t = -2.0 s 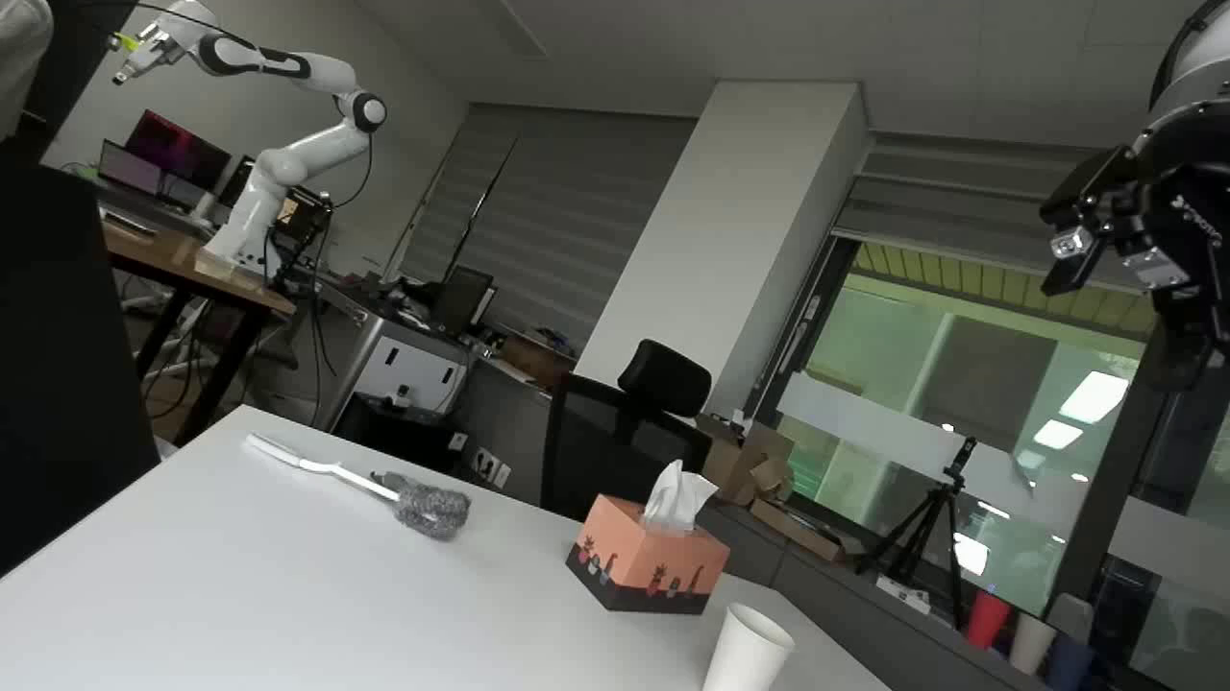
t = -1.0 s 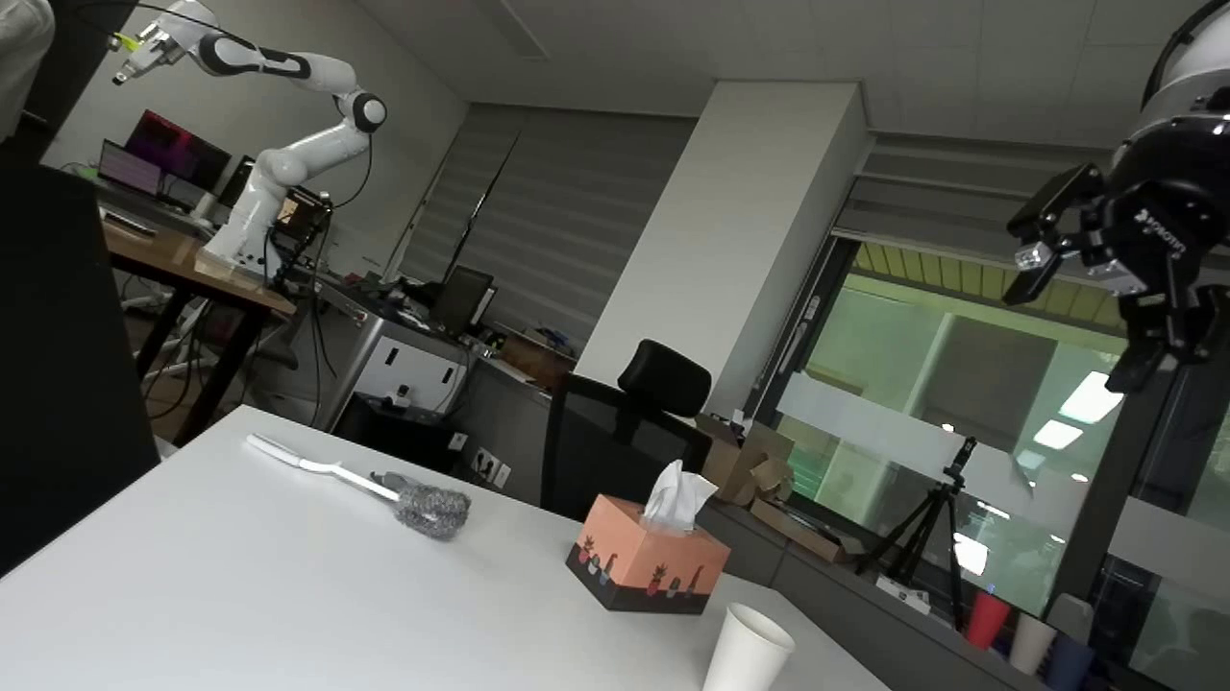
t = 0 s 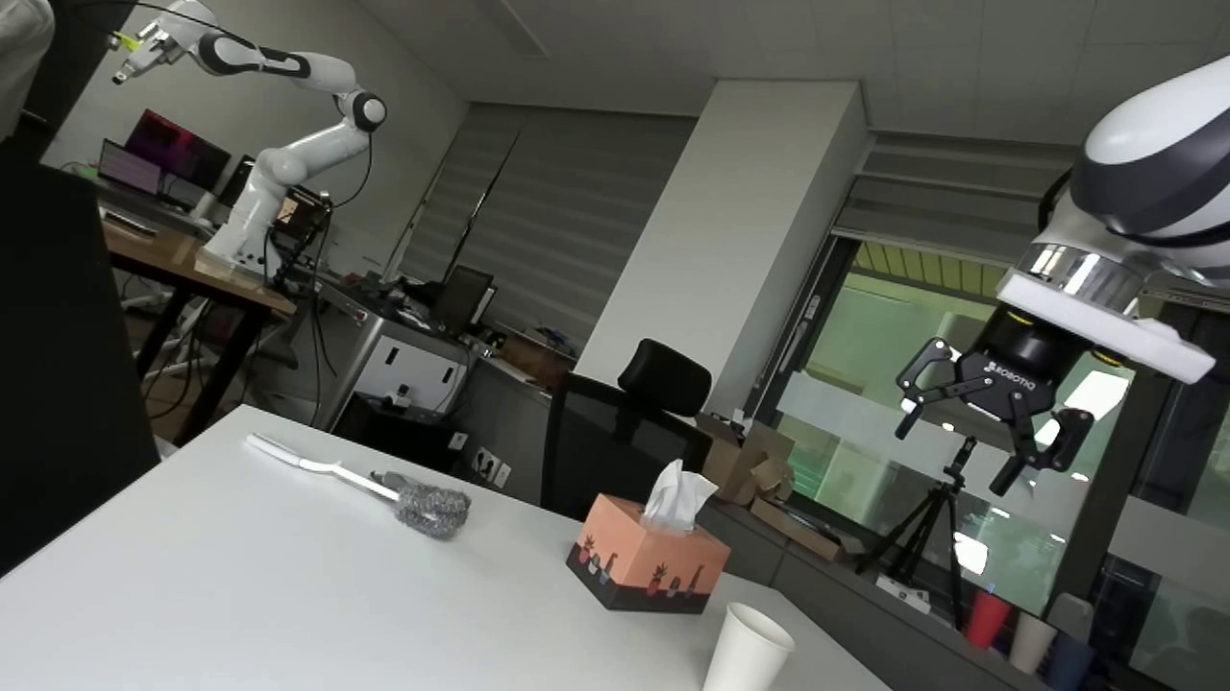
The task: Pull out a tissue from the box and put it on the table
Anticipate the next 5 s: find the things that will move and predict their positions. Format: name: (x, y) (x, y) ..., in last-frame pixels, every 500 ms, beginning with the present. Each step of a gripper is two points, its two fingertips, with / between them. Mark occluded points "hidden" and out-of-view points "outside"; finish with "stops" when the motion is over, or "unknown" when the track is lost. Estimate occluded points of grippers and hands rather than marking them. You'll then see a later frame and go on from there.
gripper: (991, 486)/(903, 437) (991, 486)/(903, 436) (986, 488)/(905, 443) (923, 480)/(858, 444) (877, 484)/(816, 455) (878, 485)/(817, 455) (875, 487)/(815, 458) (826, 487)/(772, 460) (763, 483)/(717, 455) (732, 490)/(692, 461) (718, 501)/(680, 471)

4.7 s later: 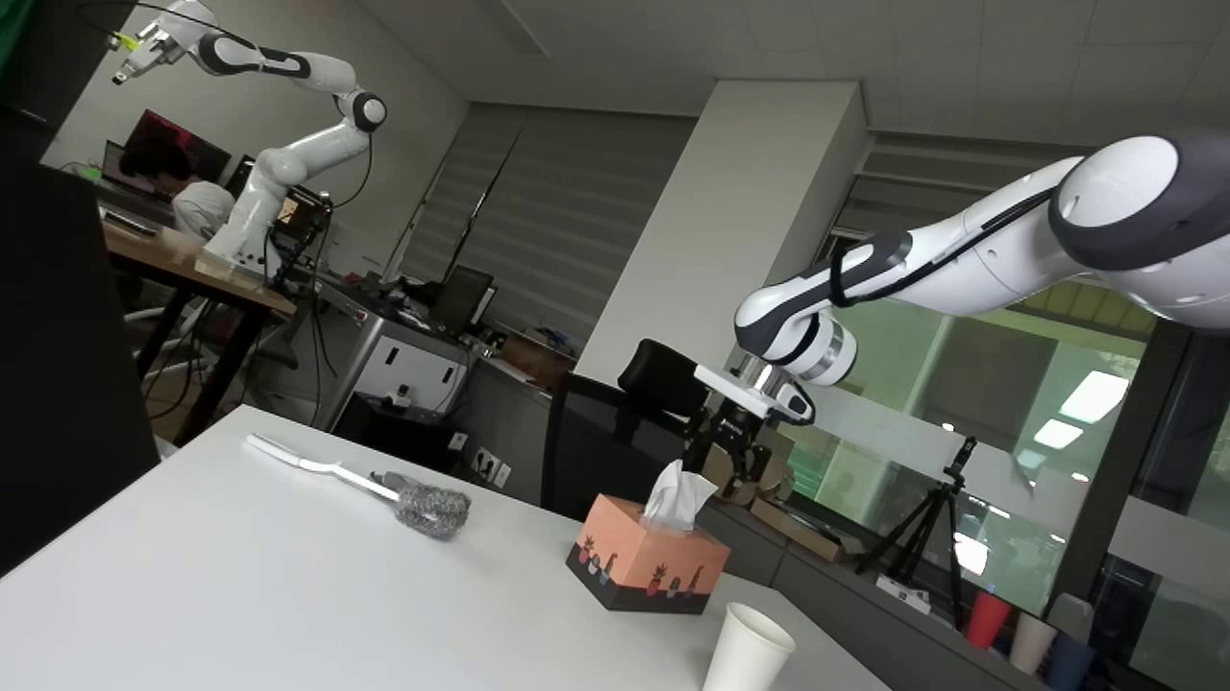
white tissue: (676, 499) (677, 501) (678, 504) (679, 503) (683, 481) (687, 464) (690, 471) (692, 483) (694, 504) (695, 525) (692, 591)
gripper: (725, 496)/(687, 466) (711, 507)/(677, 479) (694, 507)/(680, 495) (690, 503)/(689, 502) (696, 467)/(696, 467) (705, 399)/(705, 398) (709, 385)/(708, 385) (728, 433)/(727, 432) (726, 450)/(724, 449) (725, 450)/(724, 449) (715, 511)/(714, 511)

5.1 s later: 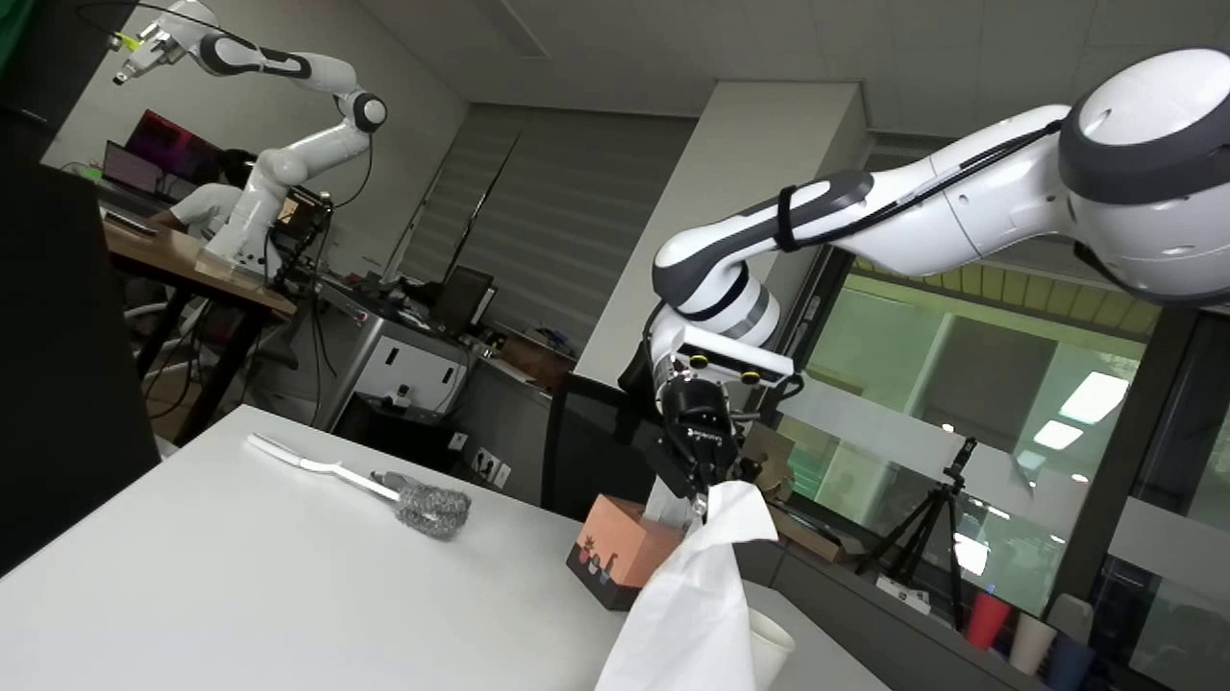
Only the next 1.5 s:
white tissue: (690, 614) (650, 650) (565, 664) (552, 671)
gripper: (717, 538)/(717, 538) (646, 623)/(645, 623) (585, 633)/(557, 622) (603, 580)/(549, 549)

